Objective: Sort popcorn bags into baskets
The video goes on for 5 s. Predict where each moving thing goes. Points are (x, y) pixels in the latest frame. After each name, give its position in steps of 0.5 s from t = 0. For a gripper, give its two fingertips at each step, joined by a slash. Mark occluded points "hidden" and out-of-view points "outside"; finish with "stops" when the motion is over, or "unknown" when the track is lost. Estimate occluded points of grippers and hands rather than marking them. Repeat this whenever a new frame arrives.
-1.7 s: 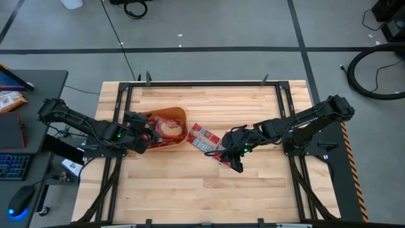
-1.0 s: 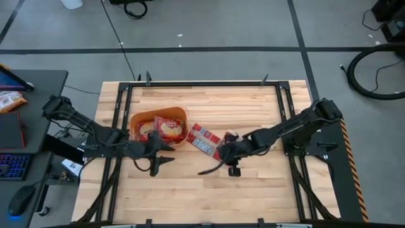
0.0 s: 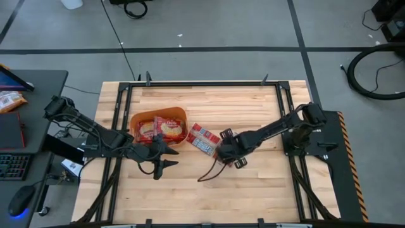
red popcorn bag: (228, 148) (230, 150) (230, 152) (230, 154) (230, 154) (230, 155) (226, 161) (221, 168) (213, 169) (204, 165) (188, 150)
robot's left gripper: (179, 154)/(179, 163) (179, 154)/(179, 163) (179, 164)/(179, 173) (182, 172)/(181, 180) (182, 174)/(180, 183) (183, 174)/(181, 182) (189, 170)/(188, 179) (199, 164)/(198, 177) (204, 165)/(203, 177) (202, 175)/(202, 176) (178, 154)/(178, 156)
robot's right gripper: (230, 154)/(226, 146) (231, 149)/(228, 144) (231, 152)/(231, 151) (229, 153)/(227, 148) (231, 154)/(228, 149) (230, 154)/(230, 154) (227, 159)/(227, 159) (221, 168)/(221, 168) (215, 172)/(215, 172) (217, 169)/(217, 167) (226, 155)/(227, 151)

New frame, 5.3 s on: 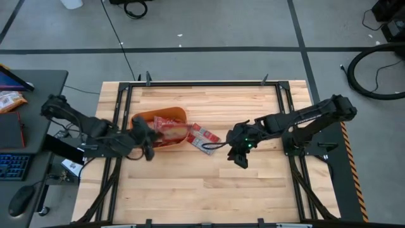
red popcorn bag: (173, 132) (166, 124) (165, 125) (166, 128) stops
red popcorn bag: (204, 139) (204, 139) (204, 139) (204, 139) (204, 139) (203, 139) (205, 140) (210, 140) (217, 140) (220, 141) (220, 141)
robot's left gripper: (166, 134)/(166, 134) (156, 126)/(157, 127) (154, 122)/(158, 124) (160, 121)/(163, 127) (166, 140)/(166, 148) (165, 144)/(165, 151) stops
robot's right gripper: (228, 160)/(228, 156) (224, 161)/(224, 156) (222, 161)/(222, 157) (214, 156)/(214, 151) (209, 149)/(209, 144) (211, 142)/(213, 133) (217, 143)/(221, 135) (225, 143)/(227, 136) (235, 140)/(236, 134) (233, 141)/(235, 134) (235, 145)/(237, 137)

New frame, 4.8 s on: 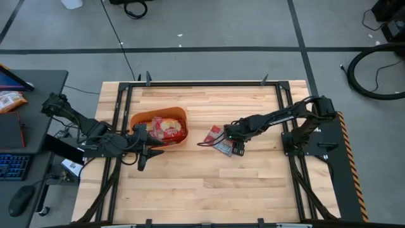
red popcorn bag: (220, 141) (220, 141) (220, 143) (219, 144) (219, 144) (220, 144) (221, 144) (219, 148) (215, 152) (210, 159) (208, 160)
robot's left gripper: (165, 144)/(165, 151) (165, 144)/(165, 151) (168, 149)/(168, 156) (181, 161)/(180, 169) (183, 166)/(182, 174) (187, 163)/(187, 171) (188, 166)/(187, 174) (188, 170)/(186, 178) (193, 173)/(192, 181) (199, 172)/(198, 181) (206, 168)/(205, 178)
robot's right gripper: (235, 145)/(238, 136) (235, 146)/(236, 141) (235, 144)/(235, 143) (230, 140)/(231, 140) (227, 144)/(228, 139) (233, 148)/(234, 140) (234, 146)/(235, 143) (233, 145)/(233, 145) (230, 148)/(230, 148) (224, 156)/(224, 156) (220, 158)/(220, 158)

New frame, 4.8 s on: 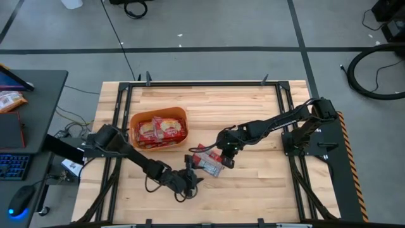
red popcorn bag: (208, 160) (208, 160) (208, 160) (208, 160) (208, 160) (207, 164) (204, 170) (202, 170) (196, 172) (180, 153) (172, 121)
robot's left gripper: (204, 168)/(204, 179) (204, 168)/(204, 178) (203, 170)/(203, 181) (201, 173)/(200, 184) (201, 174)/(200, 184) (200, 165)/(201, 175) (201, 163)/(202, 173) (202, 170)/(202, 173) (194, 172)/(194, 173) (176, 155)/(176, 156) (168, 124)/(168, 125)
robot's right gripper: (221, 158)/(221, 158) (219, 167)/(219, 165) (222, 176)/(219, 168) (219, 179)/(215, 172) (218, 174)/(218, 174) (209, 176)/(209, 175) (206, 183)/(206, 183) (205, 183)/(205, 182) (217, 167)/(217, 161) (224, 158)/(225, 151) (218, 161)/(218, 154)

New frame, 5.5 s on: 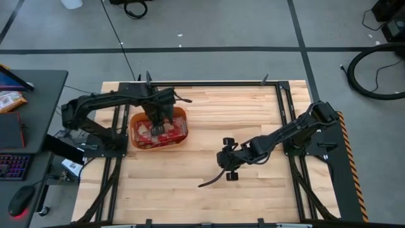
robot's left gripper: (162, 124)/(162, 125) (163, 126)/(163, 127) (164, 117)/(164, 123) (169, 112)/(169, 119) (178, 125)/(178, 132) (177, 134)/(176, 141) (162, 125)/(162, 131) (151, 131)/(149, 138) (149, 132)/(146, 138) stops
robot's right gripper: (219, 165)/(218, 158) (221, 172)/(221, 165) (223, 177)/(222, 170) (222, 173)/(222, 166) (227, 163)/(228, 158) (236, 143)/(236, 138) (244, 121)/(245, 116) (250, 107)/(252, 103) stops

